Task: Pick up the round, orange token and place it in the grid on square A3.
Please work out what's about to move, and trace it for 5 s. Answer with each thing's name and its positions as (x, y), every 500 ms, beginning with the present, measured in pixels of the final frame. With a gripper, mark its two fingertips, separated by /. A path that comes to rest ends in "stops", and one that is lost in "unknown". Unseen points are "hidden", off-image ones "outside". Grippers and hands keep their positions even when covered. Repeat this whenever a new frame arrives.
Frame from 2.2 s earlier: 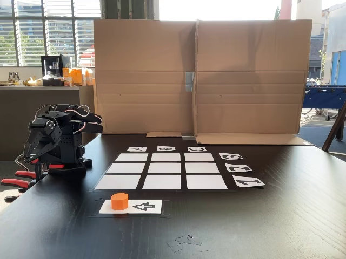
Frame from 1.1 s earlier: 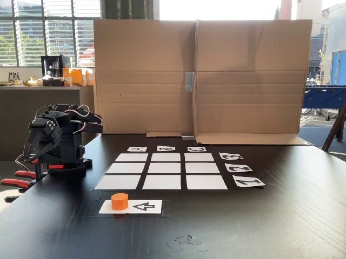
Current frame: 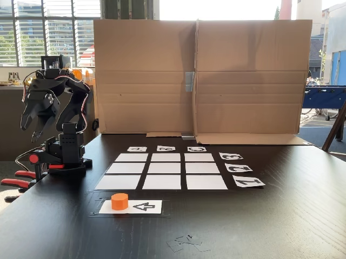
orange token: (119, 202) (119, 202) (119, 202) (119, 202) (119, 202) (119, 202) (119, 202) (119, 202) (118, 202) (118, 189) (126, 158)
black robot gripper: (34, 142)/(24, 129) (44, 143)/(34, 127) (66, 149)/(68, 141) (78, 159)/(87, 155) (91, 176)/(105, 177) (98, 185)/(117, 188) (103, 193)/(128, 195) (108, 199)/(136, 202) (110, 202)/(133, 205) (112, 191)/(128, 194) (120, 162)/(136, 161)

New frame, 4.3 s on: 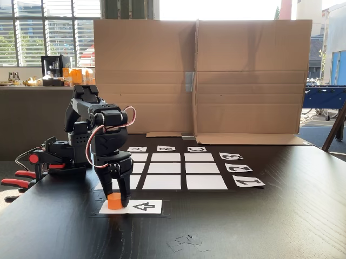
orange token: (115, 201) (123, 171) (130, 140) (139, 124) (137, 128) (126, 137) (125, 147) (125, 154) stops
black robot gripper: (109, 202)/(125, 207) (117, 174)/(133, 174) (125, 145)/(140, 141) (134, 129)/(146, 124) (132, 134)/(141, 127) (123, 142)/(128, 137) (122, 152)/(126, 147) (123, 159)/(126, 154) (122, 160)/(126, 153) (123, 155)/(133, 142) (129, 143)/(146, 128)

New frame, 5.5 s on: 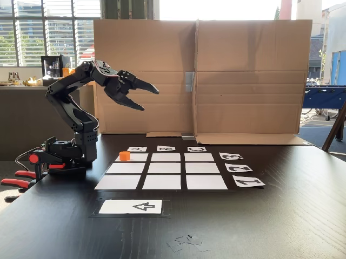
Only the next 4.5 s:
black robot gripper: (144, 110)/(158, 93) (81, 89)/(83, 71) (30, 128)/(32, 122) (19, 158)/(19, 155) stops

